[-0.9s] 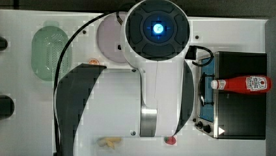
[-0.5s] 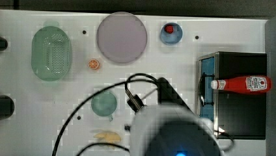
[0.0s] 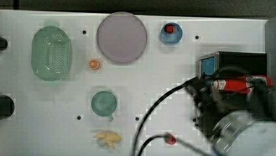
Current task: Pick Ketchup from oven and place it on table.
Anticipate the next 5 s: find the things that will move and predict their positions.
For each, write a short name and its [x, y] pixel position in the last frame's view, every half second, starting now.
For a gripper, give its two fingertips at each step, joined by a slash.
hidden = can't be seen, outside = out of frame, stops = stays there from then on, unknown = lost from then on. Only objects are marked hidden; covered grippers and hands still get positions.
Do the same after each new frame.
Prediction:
red ketchup bottle: [243, 84] [243, 84] [243, 84] [243, 84] [243, 84] [245, 84] [251, 86] [228, 84] [211, 82] hidden hidden
gripper: [204, 123]/[190, 90] [236, 112]/[233, 84] [259, 113]/[259, 88] [259, 93]/[261, 69] [245, 97]/[246, 76] [248, 91]/[250, 76] [253, 96]/[254, 79] [249, 89]/[246, 68] [177, 65]/[167, 45] [140, 85]/[128, 71] [152, 91]/[144, 79]

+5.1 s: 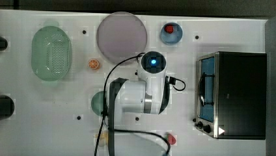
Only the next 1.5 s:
gripper: [152, 93]/[144, 81] [152, 97]/[143, 82] [153, 89]/[142, 73] [150, 63]/[132, 36]

